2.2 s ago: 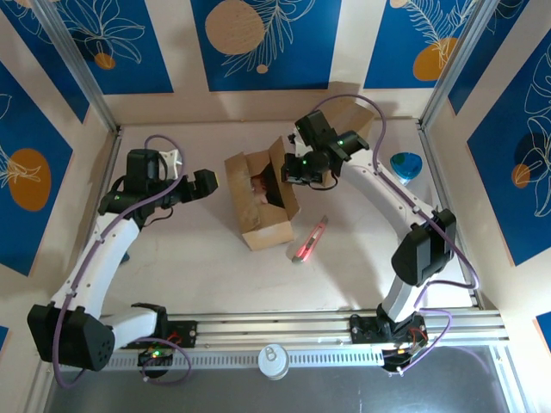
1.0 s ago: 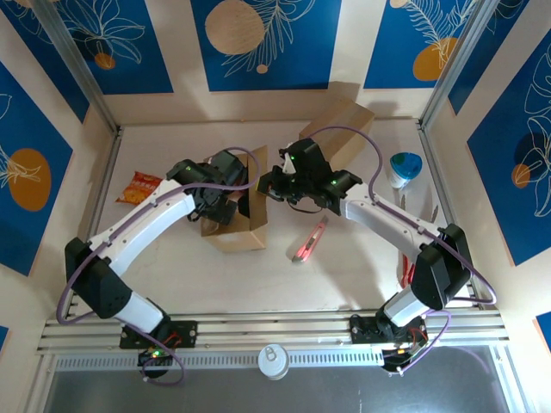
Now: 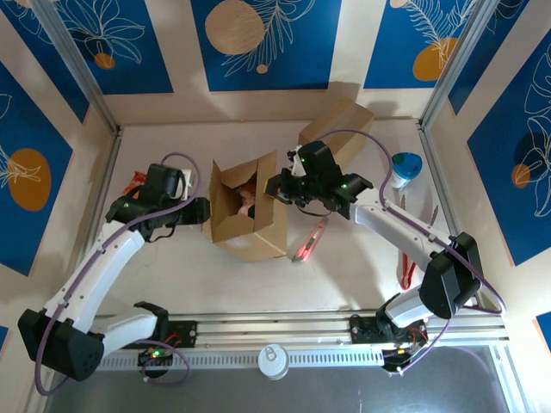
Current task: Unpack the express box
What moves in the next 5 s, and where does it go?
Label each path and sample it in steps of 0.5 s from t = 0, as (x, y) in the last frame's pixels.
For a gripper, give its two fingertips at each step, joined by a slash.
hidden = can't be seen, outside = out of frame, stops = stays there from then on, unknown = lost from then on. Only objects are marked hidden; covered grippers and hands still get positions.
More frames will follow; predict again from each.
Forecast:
plush doll with striped shirt: (247, 203) (247, 201) (246, 201) (247, 202) (247, 203) (248, 203) (249, 203) (245, 200) (240, 197) (236, 198) hidden
robot's left gripper: (189, 210)/(206, 209) (184, 217)/(205, 215) (186, 160)/(210, 166) (235, 162)/(256, 187) (232, 165)/(249, 193) (228, 158)/(241, 182) (231, 166)/(234, 171) (228, 164)/(228, 164) (220, 163)/(221, 164) (218, 162)/(218, 162) (216, 168)/(216, 168)
robot's right gripper: (266, 190)/(266, 190) (270, 190)/(270, 190) (272, 191)/(272, 192) (271, 193)/(271, 193) (272, 194)/(272, 194) (273, 193)/(273, 193) (274, 193)/(274, 193) (277, 189)/(283, 191) (283, 190)/(303, 192) (266, 210)/(269, 209) (232, 217)/(232, 217)

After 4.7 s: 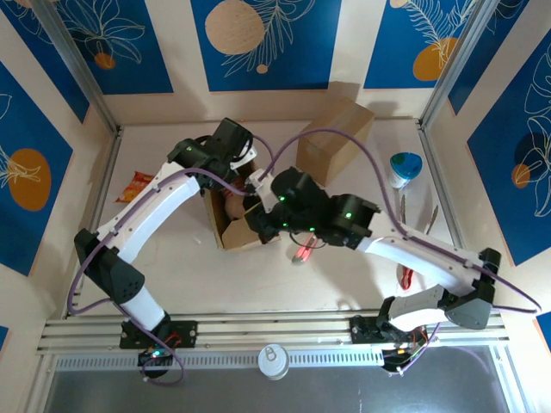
robot's right gripper: (247, 215)/(247, 215) (224, 216)/(224, 216) (223, 214)/(223, 214) (233, 227)/(233, 227) (223, 218)/(223, 218) (230, 210)/(230, 210) (233, 197)/(233, 197) (240, 207)/(240, 207) (234, 204)/(235, 203) (227, 204)/(245, 193) (235, 199)/(244, 195)

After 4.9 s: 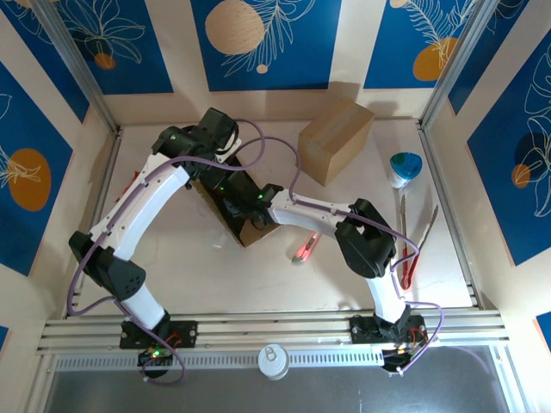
open cardboard box: (236, 199) (238, 203) (232, 207) (220, 198) (211, 173) (209, 158) (212, 154) (215, 150) (214, 150) stops
plush doll with striped shirt: hidden (234, 206) (232, 206) (232, 194) (260, 183) (300, 191) (338, 210) (376, 230) (371, 235) (369, 235) (375, 236)
robot's left gripper: (210, 169)/(210, 169) (211, 172)/(211, 172) (210, 178)/(210, 178) (195, 176)/(195, 176) (175, 159)/(175, 159) (168, 148)/(168, 148) (167, 145)/(176, 145) (161, 133)/(184, 132) (144, 111)/(180, 110) (203, 193)/(230, 200) (208, 197)/(234, 200)
robot's right gripper: (231, 201)/(247, 193) (237, 201)/(239, 201) (235, 204)/(237, 203) (236, 199)/(237, 198) (257, 180)/(259, 179) (336, 198)/(338, 197) (384, 221)/(386, 221) (381, 225)/(383, 226) (376, 230)/(378, 231) (372, 224)/(385, 234) (370, 196)/(395, 216)

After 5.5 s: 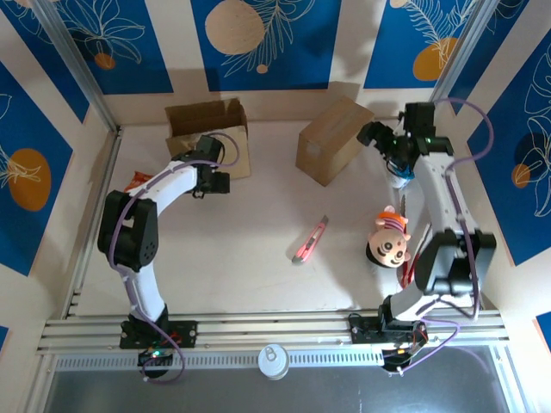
taped cardboard box: (335, 140) (334, 140) (325, 145) (292, 169) (257, 200) (246, 211) (241, 213) (238, 210) (238, 206) (243, 210) (242, 219)
robot's left gripper: (196, 187)/(221, 187) (198, 185)/(227, 184) (192, 174)/(224, 173) (188, 182)/(220, 182) (194, 185)/(225, 185) (177, 201)/(210, 198) (186, 237)/(190, 235) (186, 213)/(188, 213) (191, 190)/(193, 189) (187, 182)/(195, 180) (173, 177)/(191, 173)
robot's right gripper: (364, 138)/(388, 156) (359, 102)/(382, 115) (346, 111)/(365, 120) (308, 140)/(325, 143) (273, 176)/(290, 175) (269, 194)/(288, 194) (266, 201)/(286, 202) (256, 220)/(277, 219) (242, 253)/(264, 248) (248, 232)/(273, 230) (256, 221)/(283, 219)

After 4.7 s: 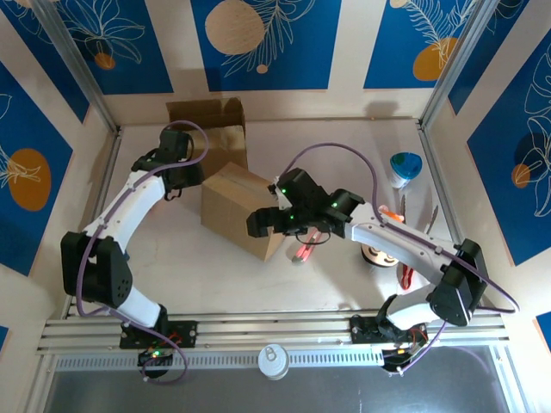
taped cardboard box: (244, 212) (241, 224) (242, 224) stops
pink utility knife: (310, 240) (310, 240) (310, 240) (310, 240) (310, 240) (312, 242) (313, 223) (307, 208) (298, 206) (289, 203) (292, 192)
robot's left gripper: (180, 179)/(196, 175) (170, 179)/(182, 177) (192, 230)/(192, 230) (202, 222)/(202, 222) (202, 216)/(202, 216) (200, 218)/(200, 218) (204, 198)/(215, 196) (260, 186)/(278, 188) (280, 187)/(292, 187) (287, 186)/(287, 186) (293, 174)/(293, 174)
robot's right gripper: (251, 228)/(278, 226) (257, 222)/(284, 220) (297, 199)/(325, 204) (305, 245)/(332, 253) (298, 249)/(321, 259) (304, 254)/(316, 258) (306, 244)/(314, 246) (297, 225)/(305, 224) (291, 226)/(299, 224) (283, 223)/(297, 219) (287, 206)/(294, 200)

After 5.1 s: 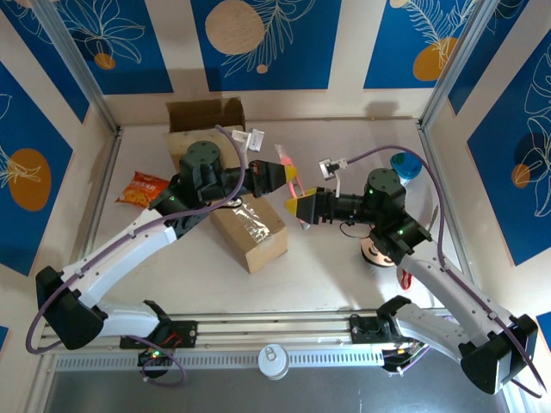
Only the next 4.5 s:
pink utility knife: (294, 188) (295, 188) (298, 187) (286, 175) (271, 179) (254, 187) (240, 194) (240, 196) stops
robot's left gripper: (294, 171)/(295, 171) (294, 170)/(294, 170) (288, 169)/(294, 171) (207, 168)/(231, 163) (189, 203)/(208, 192) (197, 206)/(213, 194) (204, 207)/(217, 196) stops
robot's right gripper: (286, 203)/(291, 198) (288, 192)/(289, 191) (291, 189)/(292, 188) (285, 177)/(288, 176) (257, 185)/(262, 183) (244, 198)/(248, 195) (239, 199)/(243, 196) stops

